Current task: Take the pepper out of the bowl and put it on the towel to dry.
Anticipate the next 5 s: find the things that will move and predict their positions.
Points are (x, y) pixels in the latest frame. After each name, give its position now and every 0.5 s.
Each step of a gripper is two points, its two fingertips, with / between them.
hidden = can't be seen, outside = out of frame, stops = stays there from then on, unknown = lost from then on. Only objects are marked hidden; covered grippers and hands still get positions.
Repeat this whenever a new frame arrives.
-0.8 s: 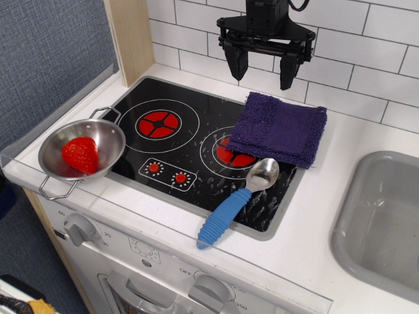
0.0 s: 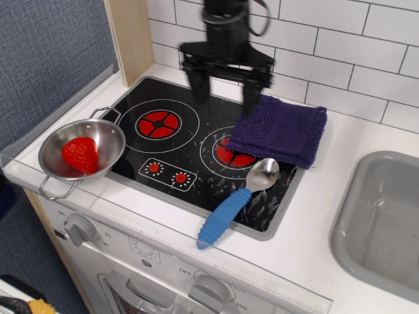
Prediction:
red toy strawberry: (81, 154) (81, 154) (81, 154) (80, 154) (84, 149) (93, 134) (102, 120) (128, 108) (220, 105) (269, 107) (272, 109)
black robot gripper: (201, 103)/(247, 115) (110, 108)/(161, 121) (44, 132)/(95, 139) (46, 146)/(95, 154) (52, 149)/(98, 157) (64, 135)/(107, 142) (77, 121)/(115, 127) (105, 108)/(141, 115) (199, 103)/(232, 112) (248, 105)/(280, 114) (243, 102)/(279, 112)

